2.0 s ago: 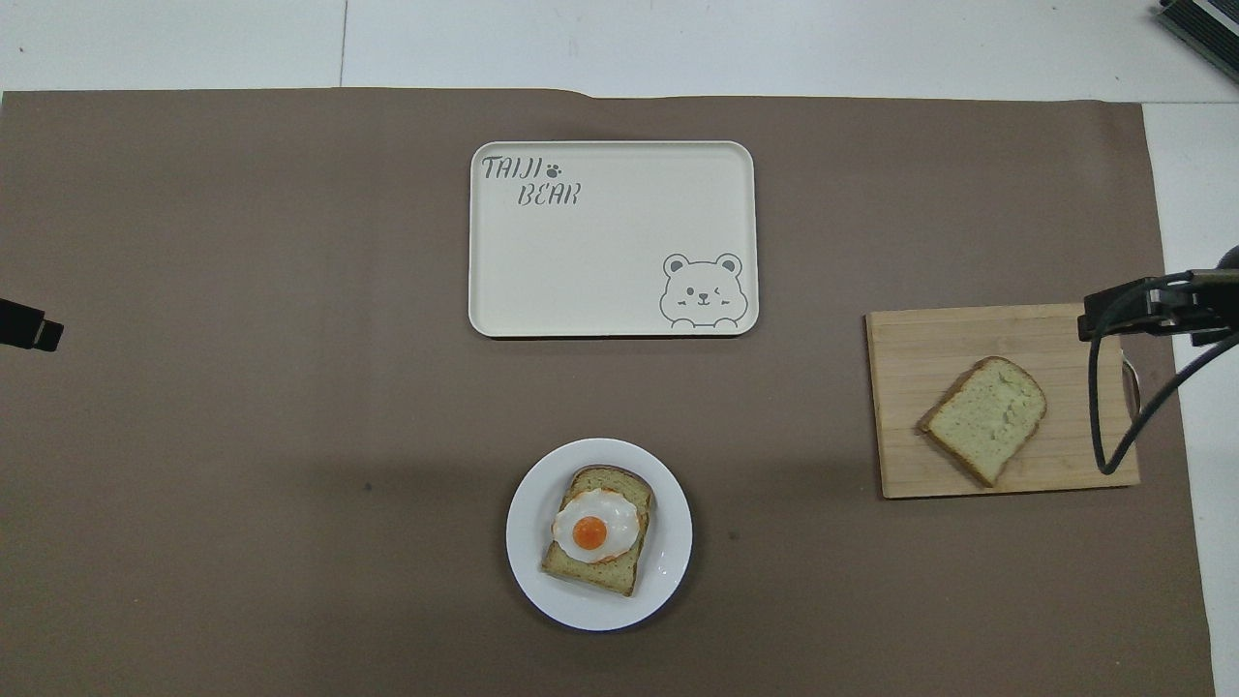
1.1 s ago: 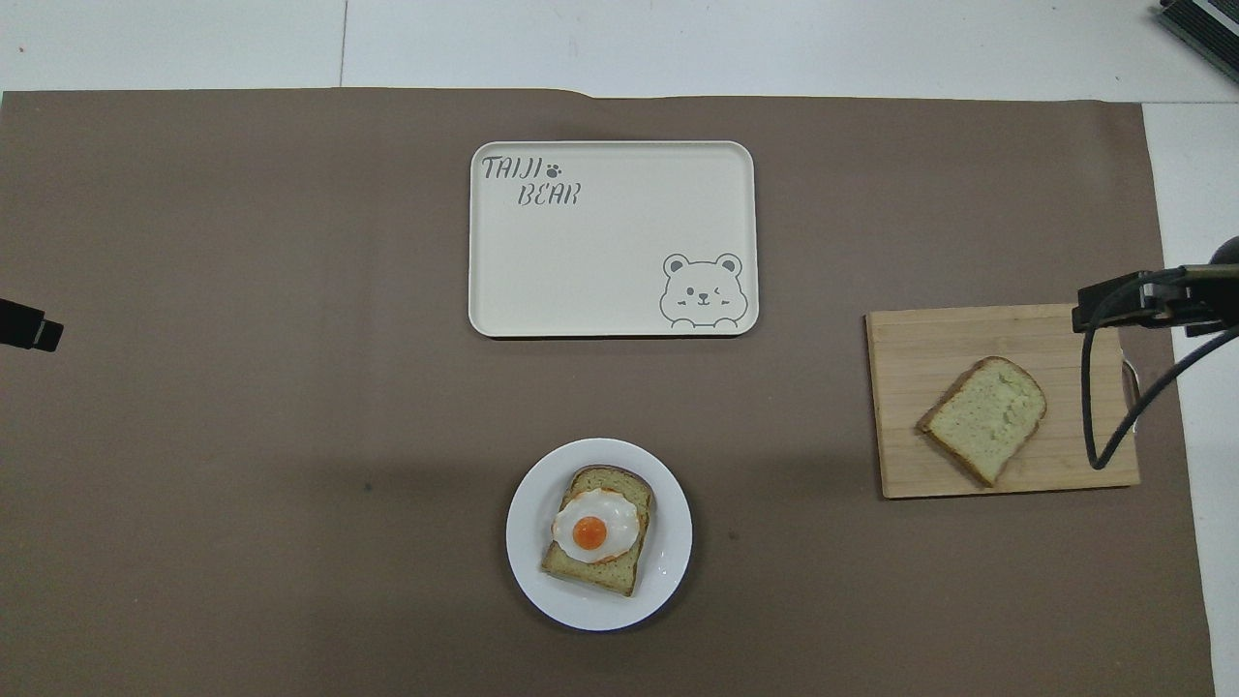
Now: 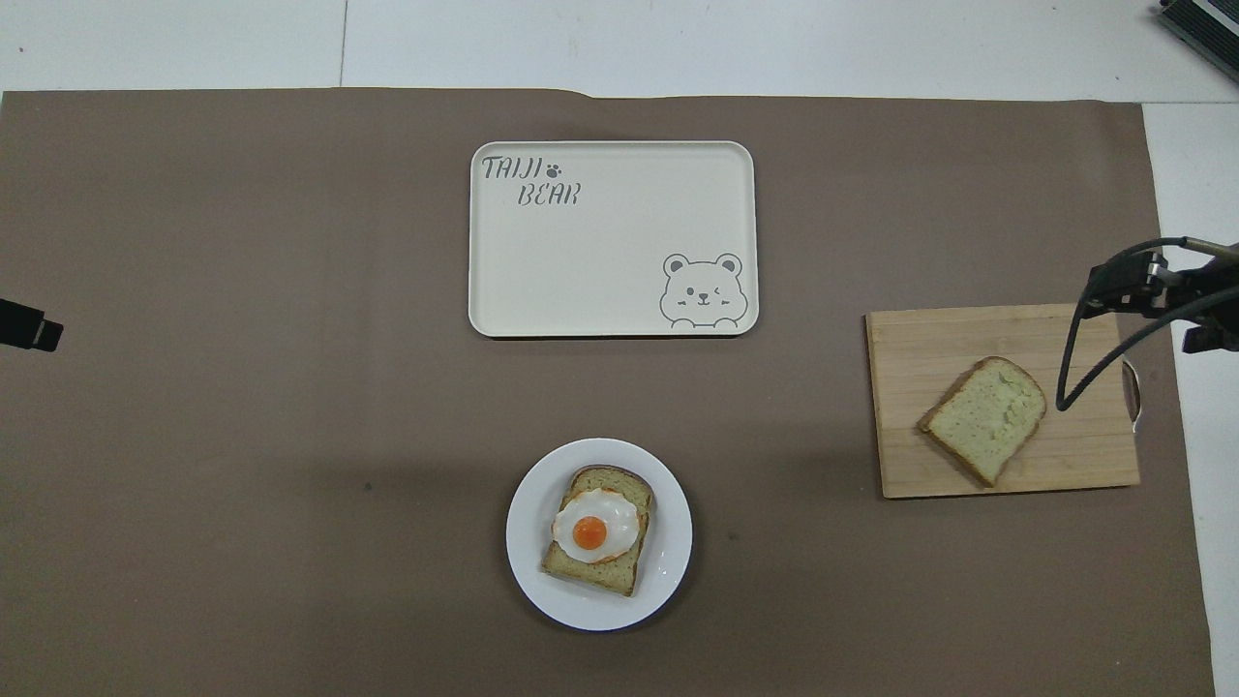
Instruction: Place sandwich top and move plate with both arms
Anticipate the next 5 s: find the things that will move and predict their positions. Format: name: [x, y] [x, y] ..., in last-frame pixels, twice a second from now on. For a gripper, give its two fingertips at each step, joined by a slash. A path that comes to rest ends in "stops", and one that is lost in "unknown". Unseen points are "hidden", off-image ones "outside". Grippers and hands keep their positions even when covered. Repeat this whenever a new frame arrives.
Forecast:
plain bread slice: [983, 418] [983, 418] [983, 418] [983, 418] [983, 418] [983, 418] [966, 392] [812, 403] [692, 487] [614, 524] [592, 525]
robot's right gripper: [1195, 343]/[1099, 310] [1148, 382]/[1068, 349] [1105, 400]/[1035, 368] [1072, 417]/[1015, 390] [1051, 424]/[1012, 405] [1036, 413]/[1023, 407] [1004, 373]/[995, 370] [859, 386]/[850, 384] [734, 462]/[725, 462] [662, 505]/[652, 505] [650, 499]/[622, 496]

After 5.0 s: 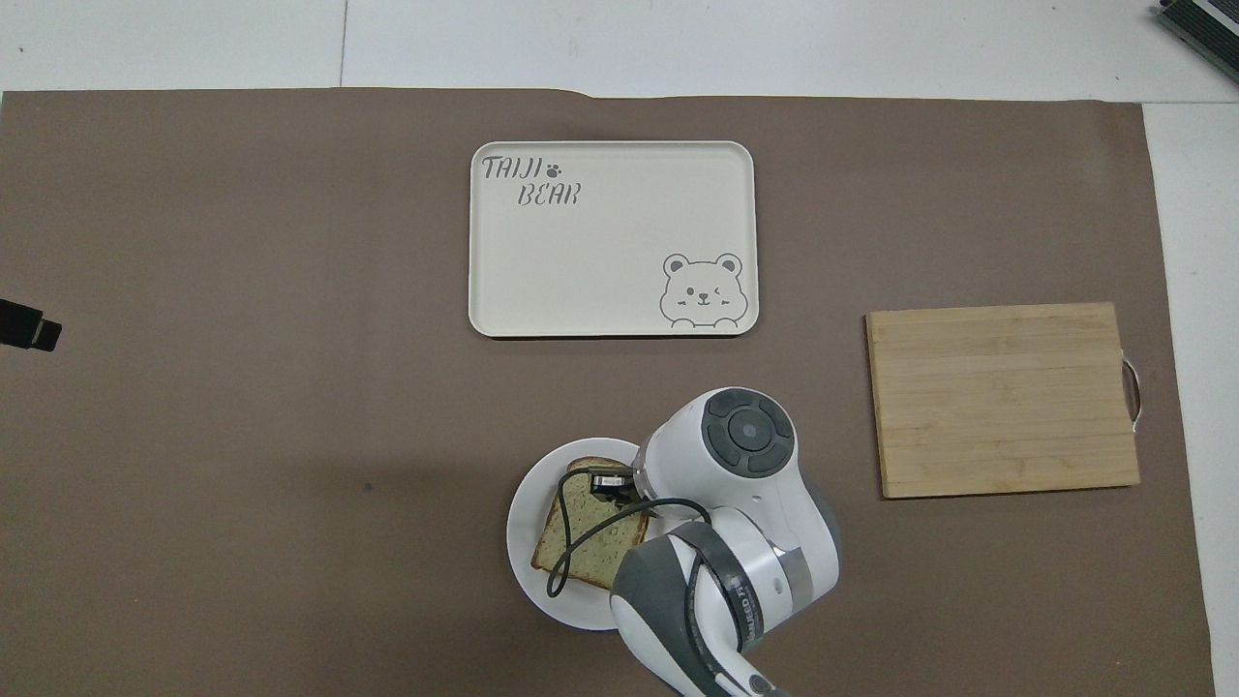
plain bread slice: [592, 525] [594, 523] [594, 523] [594, 523] [594, 523] [594, 523] [594, 523] [595, 523] [597, 524] [603, 520] [576, 446]
round white plate: [598, 534] [598, 534] [598, 534] [598, 534] [598, 534] [598, 534] [598, 534] [598, 534] [601, 534] [605, 528] [581, 458]
robot's left gripper: [34, 343]/outside [35, 343]/outside [64, 366]/outside [209, 424]/[139, 405] [362, 452]/[312, 437] [445, 485]/[409, 466] [499, 515]/[472, 500] [529, 523]/[512, 515] [532, 521]/[529, 520] [536, 514]/[534, 513] [503, 456]/[501, 456]
robot's right gripper: [648, 500]/[623, 498] [710, 462]/[635, 451] [832, 366]/[748, 377] [1055, 307]/[959, 320] [1156, 315]/[1045, 319] [1176, 316]/[1065, 315] stops

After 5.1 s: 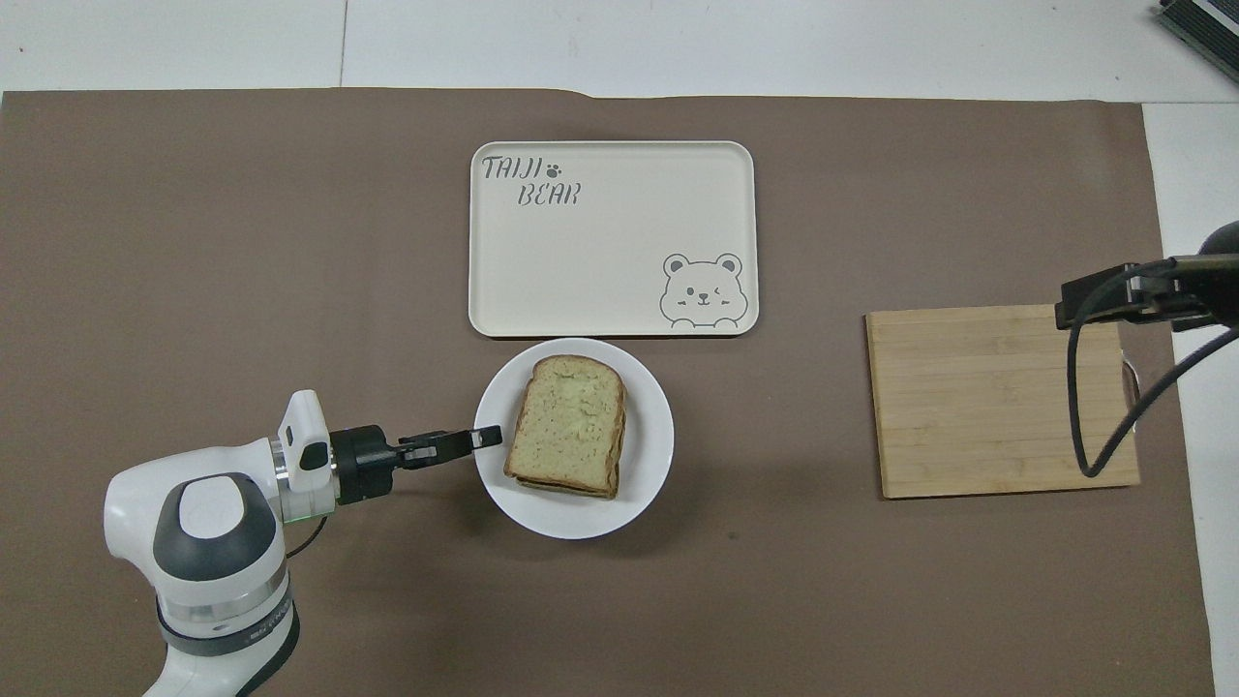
plain bread slice: [567, 424] [562, 274] [614, 232] stops
round white plate: [573, 438] [568, 290] [618, 248] stops
bread slice with fried egg: [571, 432] [568, 284] [618, 242] stops
robot's left gripper: [494, 429]/[492, 429] [488, 307]/[487, 308] [547, 265]/[545, 267] [553, 261]/[551, 263] [542, 230]/[512, 250] [498, 206]/[455, 231] [471, 192]/[421, 208] [449, 206]/[392, 212] [287, 237]/[210, 220] [104, 288]/[1, 260] [27, 313]/outside

